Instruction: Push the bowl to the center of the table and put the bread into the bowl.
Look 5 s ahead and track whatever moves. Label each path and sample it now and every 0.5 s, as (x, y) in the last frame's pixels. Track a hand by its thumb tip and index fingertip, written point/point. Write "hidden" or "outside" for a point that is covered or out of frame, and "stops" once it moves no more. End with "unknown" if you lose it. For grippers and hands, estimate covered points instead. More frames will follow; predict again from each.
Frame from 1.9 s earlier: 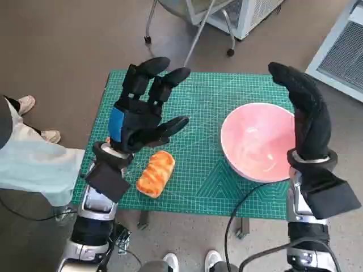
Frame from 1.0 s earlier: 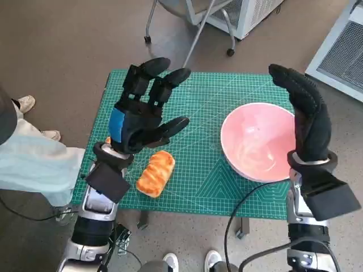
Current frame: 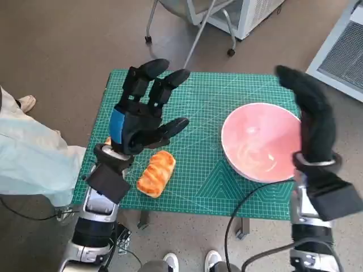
pink bowl: (265, 142) (265, 142) (265, 142) (265, 142) (263, 140) (254, 135) (233, 132) (218, 129) (213, 129) stops
hand on the left: (189, 120)/(190, 71) (186, 120)/(185, 71) (185, 120)/(184, 72) (184, 120)/(183, 73) (180, 120)/(178, 71) (173, 121)/(169, 71) (163, 123)/(158, 73) (156, 125)/(151, 75) (153, 126)/(147, 77) (151, 131)/(143, 83) (152, 139)/(136, 97)
hand on the right: (297, 99)/(276, 68) (361, 105)/(352, 75) (362, 124)/(352, 106) (359, 136)/(343, 124) (345, 129)/(321, 119) (327, 116)/(303, 108) (309, 104)/(286, 97) (295, 93)/(271, 88) (294, 85)/(270, 81) (313, 69)/(287, 57) (313, 67)/(286, 45)

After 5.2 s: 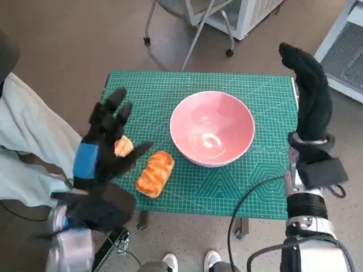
long ridged bread roll: (155, 174) (155, 174) (155, 174) (155, 174) (155, 174) (155, 174) (159, 177) (164, 180) stops
hand on the left: (153, 143)/(131, 103) (160, 165)/(138, 113) (165, 176)/(145, 122) (169, 180)/(151, 131) (171, 182)/(154, 138) (170, 183)/(153, 142) (167, 181)/(157, 146) (165, 178)/(165, 148) (163, 176)/(167, 149) (159, 175)/(164, 149) (155, 173)/(162, 150)
hand on the right: (306, 71)/(281, 45) (299, 85)/(273, 56) (294, 92)/(268, 62) (290, 93)/(265, 63) (288, 94)/(262, 64) (287, 93)/(263, 64) stops

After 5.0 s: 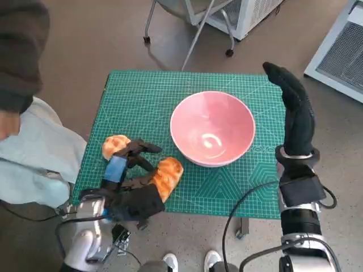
hand on the left: (155, 173)/(162, 150) (151, 156)/(153, 137) (146, 156)/(148, 138) (140, 176)/(154, 150) (128, 198)/(163, 163) (112, 200)/(163, 175) (116, 190)/(164, 178) (125, 192)/(172, 186) (133, 194)/(179, 194) (140, 197)/(183, 200) (143, 197)/(172, 204)
hand on the right: (285, 94)/(264, 64) (285, 95)/(264, 66) (285, 95)/(263, 65) (284, 94)/(263, 64) (285, 94)/(263, 64) (287, 95)/(265, 64) (292, 98)/(269, 67) (296, 101)/(274, 70) (300, 104)/(279, 73) stops

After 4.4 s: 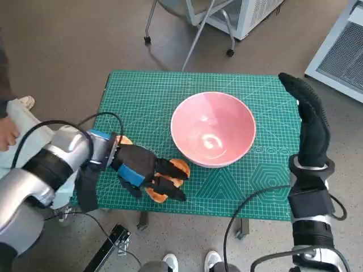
long ridged bread roll: (167, 180) (168, 181) (168, 182) (165, 179) (162, 170) (159, 159) (166, 145) (209, 119) (212, 129) (208, 134) (202, 131)
hand on the left: (140, 197)/(185, 199) (142, 197)/(174, 203) (145, 198)/(163, 207) (141, 194)/(157, 205) (138, 188)/(154, 199) (133, 179)/(148, 193) (140, 166)/(157, 182) (182, 146)/(200, 156) (211, 138)/(224, 141) (214, 135)/(226, 136) (216, 130)/(250, 108)
hand on the right: (300, 106)/(279, 75) (301, 106)/(280, 75) (301, 107)/(281, 75) (298, 106)/(278, 75) (296, 106)/(275, 75) (295, 106)/(274, 75) (294, 105)/(272, 76) (293, 104)/(271, 75) (296, 104)/(274, 74) (299, 105)/(278, 74) (300, 105)/(278, 75)

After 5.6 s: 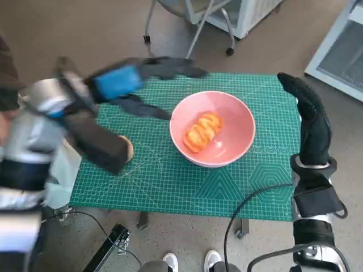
round bread bun: (119, 149) (119, 149) (119, 149) (119, 149) (119, 149) (119, 149) (118, 148) (118, 147) (134, 134) (162, 115) (189, 95)
hand on the left: (171, 117)/(208, 73) (120, 137)/(150, 82) (105, 151)/(135, 95) (100, 159)/(130, 108) (102, 163)/(131, 121) (104, 162)/(133, 127) (107, 159)/(135, 135) (108, 155)/(135, 140) (123, 143)/(151, 128) (148, 125)/(180, 108) (174, 108)/(209, 88)
hand on the right: (299, 105)/(278, 75) (293, 106)/(270, 76) (289, 104)/(266, 74) (288, 103)/(264, 73) (289, 103)/(265, 73) (290, 103)/(267, 73) (291, 104)/(268, 74) (292, 104)/(270, 74) stops

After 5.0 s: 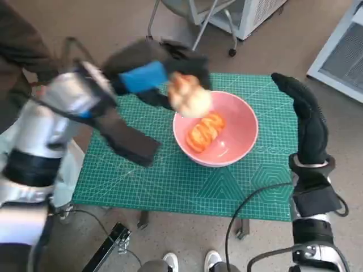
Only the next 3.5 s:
round bread bun: (189, 95) (214, 122) (221, 134) (223, 143) stops
hand on the left: (174, 108)/(209, 88) (199, 127)/(234, 118) (206, 142)/(244, 127) (208, 139)/(245, 121) (203, 125)/(233, 101) (186, 105)/(201, 64) (179, 108)/(188, 62) (171, 112)/(174, 59)
hand on the right: (295, 105)/(272, 75) (299, 107)/(276, 76) (302, 108)/(280, 78) (302, 109)/(280, 79) (303, 105)/(281, 74) (306, 92)/(283, 60) (304, 86)/(281, 53) (301, 79)/(279, 46)

